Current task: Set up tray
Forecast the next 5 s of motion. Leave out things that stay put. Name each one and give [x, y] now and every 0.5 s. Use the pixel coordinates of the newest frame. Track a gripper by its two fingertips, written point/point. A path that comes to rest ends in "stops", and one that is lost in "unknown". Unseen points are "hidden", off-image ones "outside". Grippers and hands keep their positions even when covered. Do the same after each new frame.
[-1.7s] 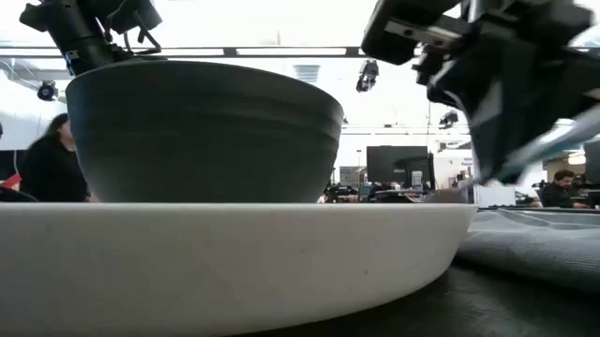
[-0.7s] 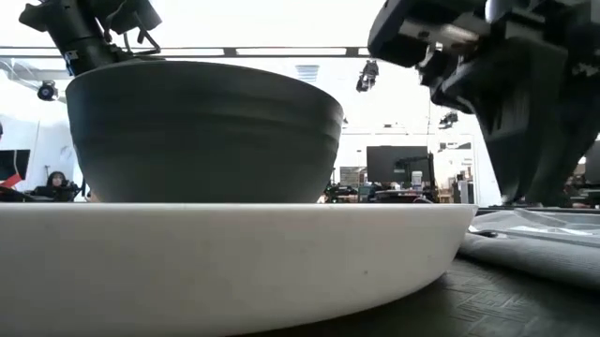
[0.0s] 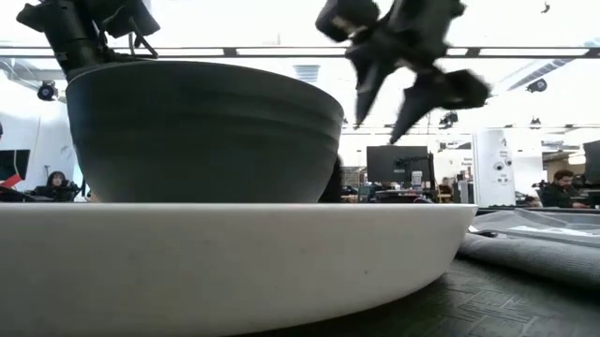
robot's left gripper: [132, 160]/[133, 156] [134, 161]/[134, 157] [126, 164]/[129, 159] [86, 165]/[90, 160] [71, 180]/[73, 177] [85, 177]/[87, 174] [91, 176]/[93, 172] [99, 173]/[102, 170] [104, 172]/[108, 169] [105, 173]/[109, 169] [109, 172]/[114, 168]
robot's right gripper: [361, 129]/[389, 143] [274, 140]/[290, 153] [223, 171]/[237, 182] [197, 187]/[210, 196] [194, 202]/[207, 207] [200, 221]/[213, 225] [232, 216]/[243, 217] [220, 199]/[224, 198] [212, 213]/[216, 212] [222, 231]/[227, 230] [230, 235]/[232, 234]

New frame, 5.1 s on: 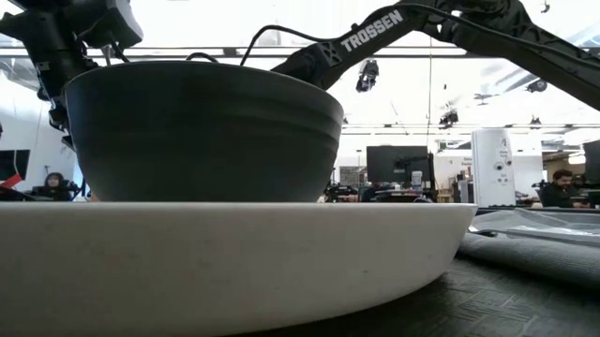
metal fork: hidden hidden hidden hidden hidden [465, 107] [509, 144] [537, 153] [573, 180] [577, 209] [570, 225]
robot's left gripper: [108, 172]/[114, 168] [109, 172]/[114, 168] [107, 175]/[113, 172] [103, 180]/[109, 177] [133, 169]/[139, 163] [140, 158]/[145, 148] [160, 110]/[165, 90] [155, 113]/[158, 93] [154, 117]/[156, 98] stops
robot's right gripper: [232, 236]/[233, 235] [226, 206]/[226, 206] [227, 154]/[228, 155] [273, 138]/[275, 139] [362, 96]/[365, 96] [496, 98]/[501, 98] outside [580, 146]/[591, 147] outside outside outside

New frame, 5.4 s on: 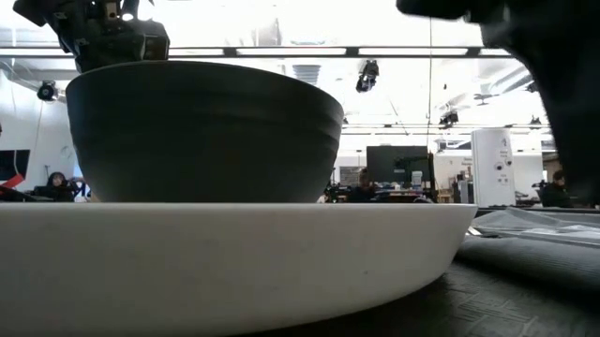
metal spoon with teal handle: hidden hidden hidden hidden hidden hidden hidden [331, 170] [342, 154] [352, 192] hidden
robot's left gripper: [153, 117]/[156, 98] [156, 115]/[158, 95] [152, 113]/[153, 93] [145, 112]/[141, 91] [136, 130]/[132, 111] [132, 137]/[127, 119] [133, 136]/[129, 118] [140, 129]/[136, 110] [184, 75]/[180, 55] [192, 78]/[190, 60] [192, 79]/[189, 62]
robot's right gripper: [593, 197]/outside [400, 97]/[433, 103] [296, 141]/[312, 145] [292, 188]/[312, 189] [278, 209]/[303, 211] [289, 221]/[301, 222] [299, 211]/[300, 211] [321, 176]/[322, 176] [341, 149]/[341, 148] [348, 201]/[347, 200] [358, 207]/[354, 202]

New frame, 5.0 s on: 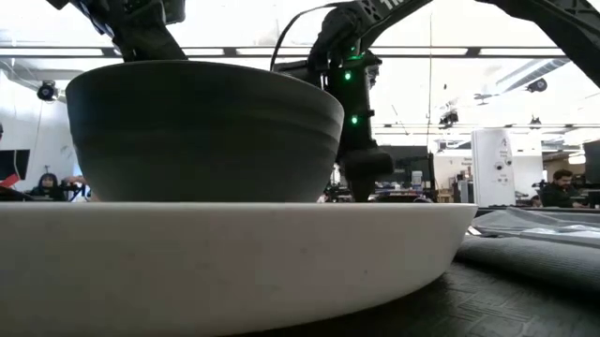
metal spoon with teal handle: hidden hidden hidden hidden hidden hidden hidden hidden [422, 160] [539, 188] [576, 208]
robot's left gripper: [192, 79]/[189, 62] [192, 80]/[189, 63] [174, 95]/[171, 81] [175, 100]/[170, 89] [168, 108]/[163, 99] [166, 110]/[160, 101] [164, 114]/[158, 106] [165, 117]/[160, 108] [176, 108]/[173, 98] [189, 97]/[189, 85] [198, 93]/[198, 80]
robot's right gripper: [359, 206]/[355, 200] [329, 192]/[353, 193] [341, 199]/[359, 201] [344, 213]/[361, 216] [340, 227]/[357, 231] [355, 236]/[373, 237] [369, 235]/[372, 235] [373, 211]/[375, 211] [395, 153]/[398, 153] [577, 167]/[589, 167] outside

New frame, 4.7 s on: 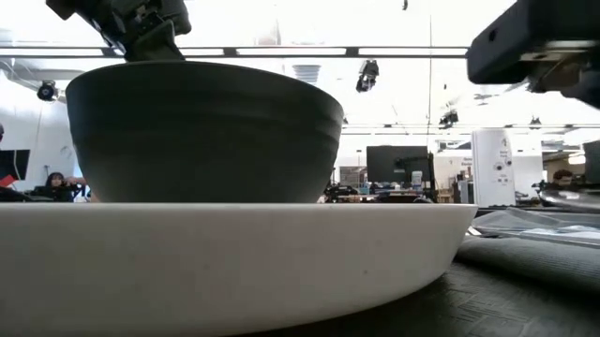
metal spoon with teal handle: [586, 199] [569, 213] [554, 225] [552, 225] stops
robot's left gripper: [197, 92]/[196, 79] [198, 93]/[198, 80] [198, 95]/[197, 82] [199, 94]/[198, 81] [205, 86]/[205, 72] [226, 51]/[227, 34] [245, 9]/outside outside [253, 2]/outside [248, 11]/outside [228, 24]/[221, 6]
robot's right gripper: outside outside outside [597, 246]/outside outside [513, 77]/[536, 88] outside outside outside/[442, 9] [499, 16]/[490, 33] [508, 20]/[499, 37]

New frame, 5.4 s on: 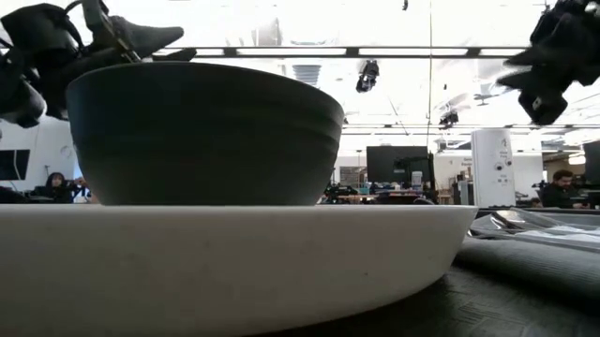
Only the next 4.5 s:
robot's left gripper: [193, 45]/[184, 27] [180, 41]/[168, 21] [191, 30]/[186, 10] [168, 42]/[159, 22] [161, 60]/[154, 40] [171, 96]/[167, 79] [174, 133]/[172, 119] [171, 160]/[170, 148] [166, 178]/[166, 169] [164, 185]/[164, 176]
robot's right gripper: [505, 64]/[497, 79] [514, 92]/[507, 106] [516, 86]/[507, 100] [514, 80]/[504, 95] [515, 97]/[505, 111] [502, 79]/[492, 93] [502, 82]/[491, 95] [489, 87]/[481, 99] stops

